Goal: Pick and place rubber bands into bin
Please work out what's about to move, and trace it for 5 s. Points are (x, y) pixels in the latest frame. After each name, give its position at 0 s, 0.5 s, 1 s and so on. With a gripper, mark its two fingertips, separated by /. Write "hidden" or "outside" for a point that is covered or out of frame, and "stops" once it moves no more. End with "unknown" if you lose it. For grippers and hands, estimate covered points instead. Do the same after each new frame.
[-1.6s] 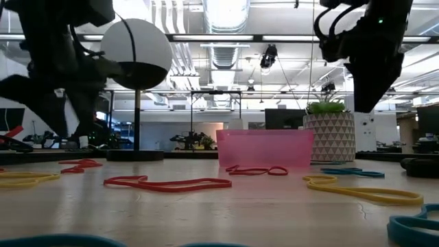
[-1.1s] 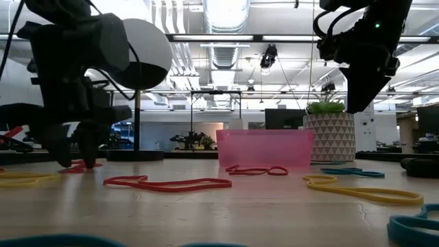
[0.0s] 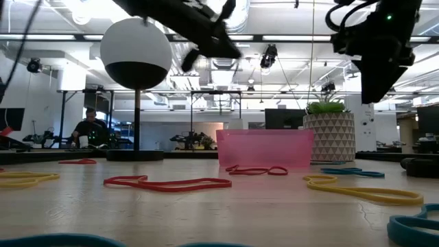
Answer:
small black band: (418, 164) (418, 164) (414, 161) (404, 155) (394, 149) hidden hidden hidden hidden hidden hidden
robot's left gripper: (243, 53)/(243, 53) (251, 107)/(258, 105) (206, 62)/(214, 52) (167, 56)/(177, 41) (162, 65)/(173, 51) (164, 63)/(174, 50) (165, 60)/(175, 47) (168, 55)/(178, 41) (171, 51)/(180, 37) stops
robot's right gripper: (366, 104)/(374, 103) (421, 98)/(403, 98) outside/(436, 142) (435, 150)/(421, 149) (411, 173)/(409, 170) (285, 72)/(285, 72) (271, 101)/(283, 104) (256, 91)/(270, 96) (251, 84)/(264, 89) (242, 81)/(255, 87) (284, 70)/(283, 82)

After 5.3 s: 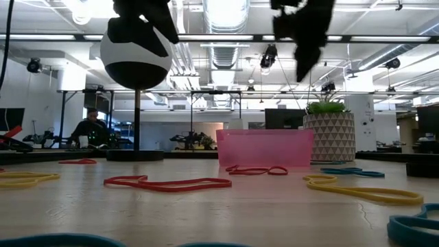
blue rubber band: (328, 163) (328, 163) (328, 163) (328, 163) (328, 163) (330, 157) (332, 149) (334, 143) hidden hidden hidden
robot's left gripper: (168, 54)/(178, 42) (170, 55)/(180, 43) (170, 56)/(180, 43) (168, 59)/(179, 47) (166, 61)/(176, 50) (166, 62)/(177, 50) (167, 61)/(178, 49) (168, 60)/(179, 48) (167, 61)/(177, 50) (112, 80)/(126, 77) (64, 128)/(78, 129)
robot's right gripper: (299, 76)/(300, 84) (331, 89)/(336, 92) (349, 135)/(342, 135) (337, 156)/(327, 153) (339, 171)/(332, 169) (333, 175)/(331, 174) (332, 173)/(332, 173) (339, 111)/(339, 111) (262, 84)/(262, 84) (260, 92)/(261, 96) (277, 72)/(279, 78)

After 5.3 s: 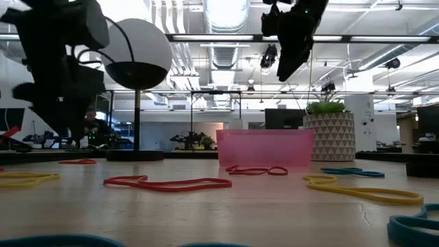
red rubber band: (78, 162) (78, 162) (93, 161) (103, 160) (140, 116) (198, 68) (251, 102) hidden hidden hidden hidden
robot's left gripper: (69, 135)/(82, 136) (86, 153)/(95, 154) (86, 173)/(91, 175) (98, 175)/(98, 175) (169, 85)/(169, 85) (215, 25)/(215, 25) (264, 74)/(264, 74) (259, 88)/(267, 81) (145, 60)/(140, 56) (2, 120)/(15, 120) outside
robot's right gripper: (279, 77)/(281, 82) (280, 82)/(284, 87) (280, 82)/(286, 88) (279, 82)/(286, 88) (281, 83)/(287, 89) (288, 78)/(293, 84) (316, 43)/(321, 51) (333, 61)/(334, 67) (306, 67)/(306, 77) (295, 78)/(296, 87) (317, 91)/(314, 97)

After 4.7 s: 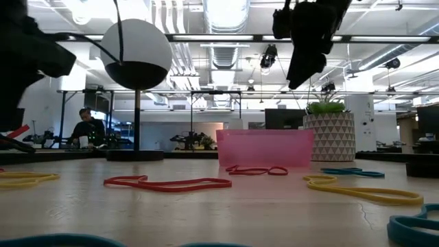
thick black band: (425, 170) (425, 170) (425, 170) (425, 170) (395, 145) (318, 108) (271, 117) (281, 136) (291, 155) stops
robot's left gripper: outside/(0, 130) outside (11, 129)/(16, 127) (15, 129)/(19, 126) (17, 129)/(21, 126) (21, 128)/(26, 124) (23, 127)/(28, 124) (24, 127)/(29, 124) (54, 113)/(54, 104) (25, 129)/(4, 126) outside
robot's right gripper: (289, 81)/(290, 89) (367, 99)/(357, 105) outside/(425, 154) outside/(434, 175) outside (281, 80)/(281, 80) (255, 115)/(257, 116) (262, 111)/(266, 109) (355, 101)/(343, 106) (426, 115)/(411, 120) (406, 115)/(394, 119)

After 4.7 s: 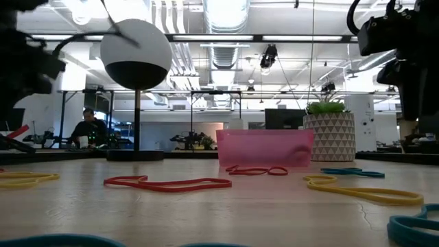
red rubber band: (1, 169) hidden hidden hidden hidden (240, 111) hidden hidden hidden hidden hidden
blue rubber band: (352, 172) (352, 172) (352, 172) (352, 172) (352, 172) (352, 172) (352, 172) (351, 173) (351, 173) (297, 137) (264, 114)
robot's left gripper: outside outside outside (64, 119)/(64, 119) (226, 41)/(226, 41) (253, 102)/(258, 101) (216, 50)/(220, 47) (168, 40)/(175, 33) (161, 48)/(167, 42) stops
robot's right gripper: (424, 118)/(410, 122) (404, 113)/(392, 116) (396, 112)/(386, 115) (391, 112)/(382, 115) (389, 112)/(382, 115) (392, 112)/(386, 115) (386, 134)/(369, 133) (356, 161)/(339, 157) (349, 182)/(340, 180) (307, 159)/(307, 159) (251, 82)/(251, 82)

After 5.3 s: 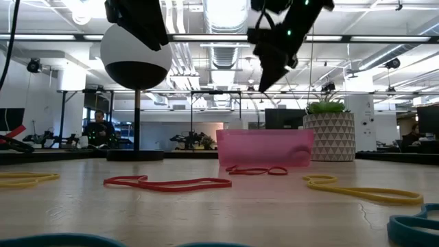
yellow rubber band: (25, 179) (25, 179) (25, 179) (25, 179) (24, 179) (25, 180) (25, 180) (25, 181) (26, 182) (27, 182) (83, 142)
robot's left gripper: (160, 49)/(167, 43) (160, 49)/(167, 43) (146, 63)/(145, 59) (38, 134)/outside (39, 176)/(5, 180) outside (90, 97)/(90, 97) (67, 151)/(60, 149) (49, 175)/(25, 175) (41, 204)/(40, 205) (93, 136)/(93, 136)
robot's right gripper: (260, 93)/(260, 93) (286, 106)/(285, 106) (417, 76)/(394, 85) outside outside outside outside/(431, 108) outside/(424, 109) outside/(427, 116) outside/(429, 121) outside/(429, 121)

